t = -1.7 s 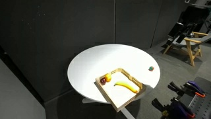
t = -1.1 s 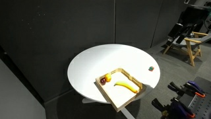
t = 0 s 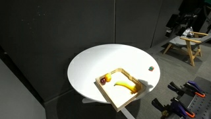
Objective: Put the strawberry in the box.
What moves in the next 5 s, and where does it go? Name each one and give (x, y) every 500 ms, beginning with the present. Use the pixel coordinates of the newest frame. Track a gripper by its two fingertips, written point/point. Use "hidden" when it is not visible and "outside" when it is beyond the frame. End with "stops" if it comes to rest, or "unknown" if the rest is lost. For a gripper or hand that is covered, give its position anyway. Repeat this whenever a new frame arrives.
gripper: (179, 37)/(168, 38) (175, 35)/(164, 37) (168, 39)/(157, 41) (161, 42)/(152, 44) (161, 45)/(151, 46) (161, 47)/(152, 49) (160, 50)/(151, 52) (160, 52)/(151, 54) (160, 52)/(151, 55) (160, 54)/(151, 56) (159, 57)/(151, 59)

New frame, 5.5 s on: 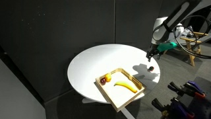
gripper: (158, 59)/(149, 62) (158, 61)/(149, 63) (159, 62)/(150, 65) (159, 63)/(151, 66) (157, 64)/(150, 66) (157, 64)/(149, 67) (156, 65)/(149, 67) (156, 65)/(148, 68) (155, 66)/(148, 68) (154, 67)/(150, 69) (154, 66)/(150, 67)

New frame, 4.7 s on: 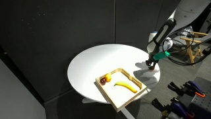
red strawberry with green top: (152, 68) (152, 65) (151, 62) (149, 61) (147, 62) (143, 64) (139, 67) (134, 68) (129, 69) stops
gripper: (154, 67)/(150, 68) (154, 64)/(150, 66) (153, 61)/(149, 63) (151, 60)/(147, 62) (149, 60)/(145, 63) (146, 62)/(142, 65) (141, 66)/(138, 68) (136, 68)/(132, 70) (131, 68)/(127, 70) stops

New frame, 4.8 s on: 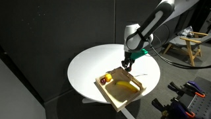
red strawberry with green top: (128, 69) (128, 69) (125, 71) (123, 73) (120, 76) (119, 81) (118, 85) (117, 89) (117, 88) (116, 90) (116, 88)
gripper: (130, 68)/(126, 70) (130, 68)/(126, 70) (128, 69)/(124, 71) (124, 71)/(121, 74) (122, 74)/(119, 78) (121, 78)/(117, 81) (122, 77)/(116, 83) (123, 76)/(117, 82) (128, 72)/(120, 78) (135, 69)/(126, 74) (142, 65)/(133, 70)

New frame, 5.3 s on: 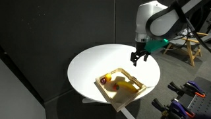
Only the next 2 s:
gripper: (145, 61)/(136, 66) (150, 54)/(140, 57) (155, 50)/(144, 53) (161, 46)/(150, 50) (162, 44)/(153, 48)

